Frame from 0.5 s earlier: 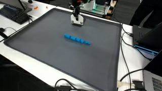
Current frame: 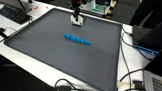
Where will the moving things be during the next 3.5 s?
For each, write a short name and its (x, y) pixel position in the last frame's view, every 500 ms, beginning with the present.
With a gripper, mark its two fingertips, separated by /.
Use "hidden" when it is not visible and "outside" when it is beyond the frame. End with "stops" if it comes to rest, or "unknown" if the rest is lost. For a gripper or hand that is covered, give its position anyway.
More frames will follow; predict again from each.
gripper: (77, 21)/(77, 21) (77, 21)/(77, 21) (77, 20)/(76, 22) (75, 15)/(73, 20) (74, 9)/(72, 13) (72, 1)/(75, 6) outside/(82, 3) (76, 5)/(89, 8)

